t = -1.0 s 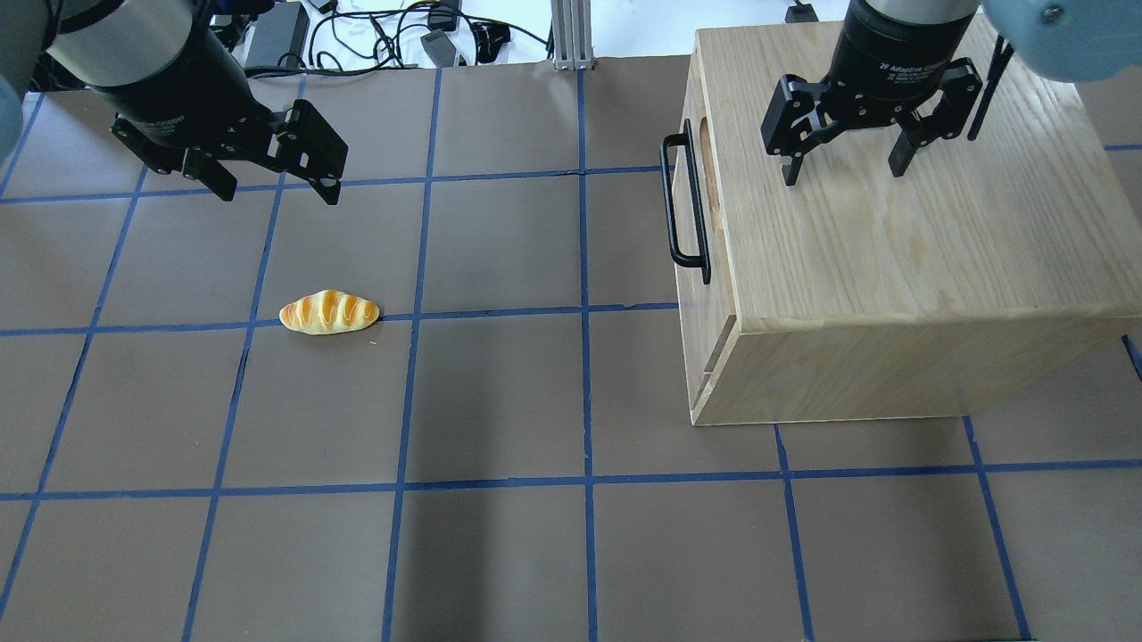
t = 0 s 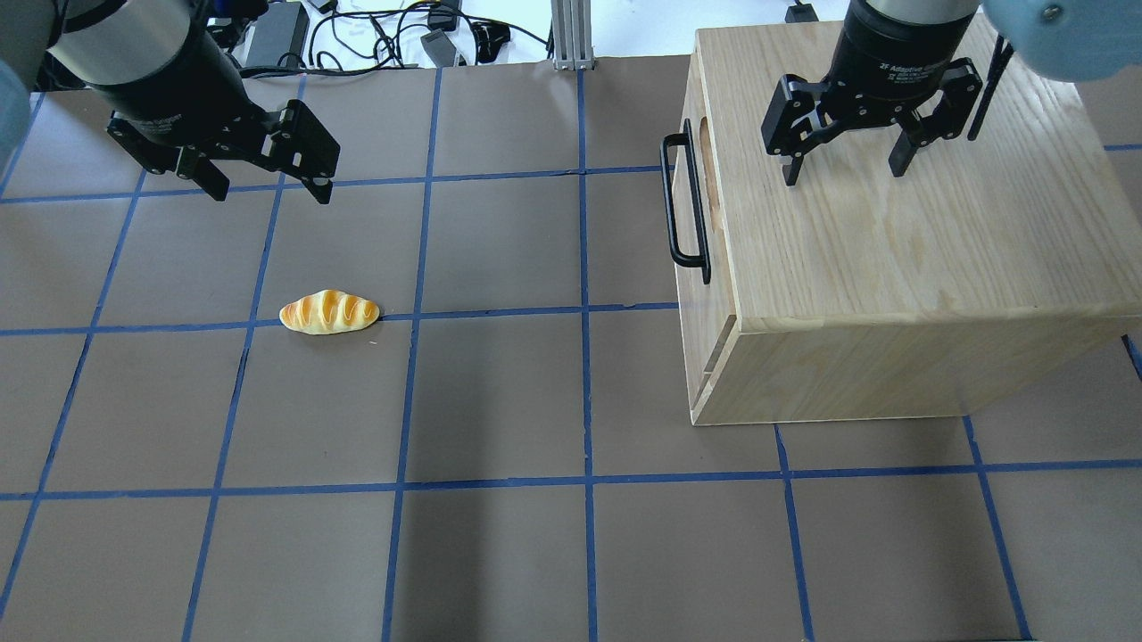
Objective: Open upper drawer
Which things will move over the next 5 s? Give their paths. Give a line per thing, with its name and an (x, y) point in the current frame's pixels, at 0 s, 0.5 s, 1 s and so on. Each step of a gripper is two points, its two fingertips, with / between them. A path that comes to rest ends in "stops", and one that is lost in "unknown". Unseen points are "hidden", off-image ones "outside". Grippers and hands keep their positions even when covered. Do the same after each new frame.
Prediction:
robot's left gripper: (229, 192)/(325, 194) (226, 199)/(323, 199) (303, 177)/(389, 157) (459, 173)/(535, 142) (570, 204)/(644, 171) (592, 218)/(665, 188) (600, 224)/(673, 195) (605, 228)/(678, 199) (607, 233)/(680, 205) (611, 238)/(683, 213) (603, 236)/(677, 215)

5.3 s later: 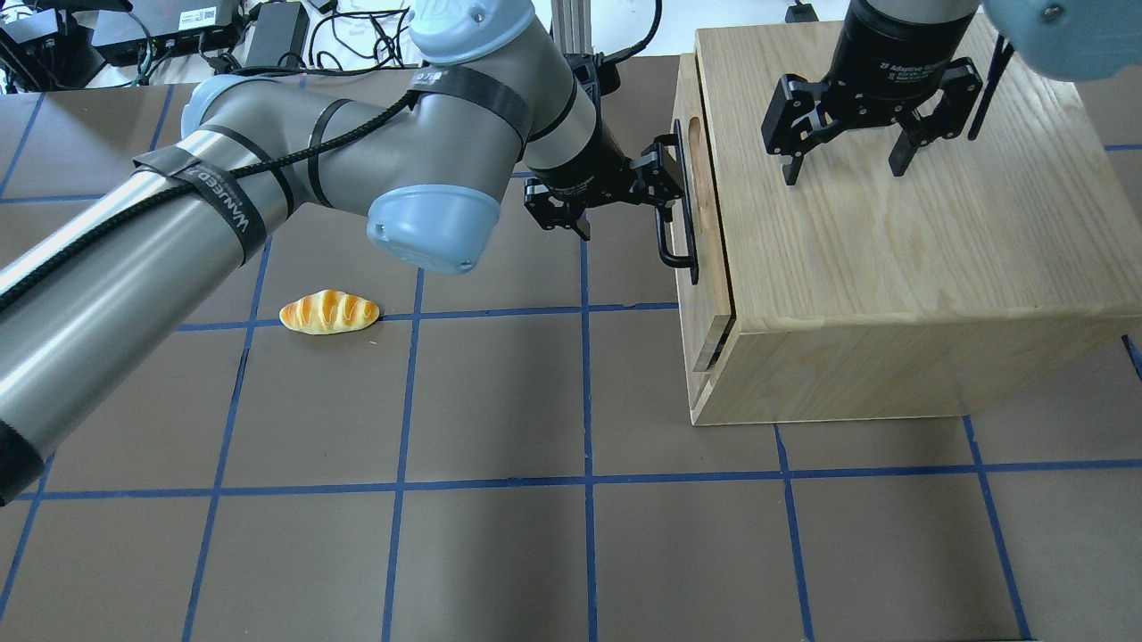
wooden upper drawer with black handle: (824, 210) (791, 212) (761, 213) (730, 215) (698, 216) (673, 216) (653, 218) stops
robot's left gripper: (590, 233)/(664, 216) (562, 228)/(634, 213) (529, 216)/(601, 200) (499, 215)/(569, 199) (467, 224)/(537, 208) (445, 226)/(515, 210) (423, 227)/(494, 210) (402, 227)/(472, 210) (290, 208)/(372, 200) (194, 189)/(292, 193) (213, 188)/(313, 190)

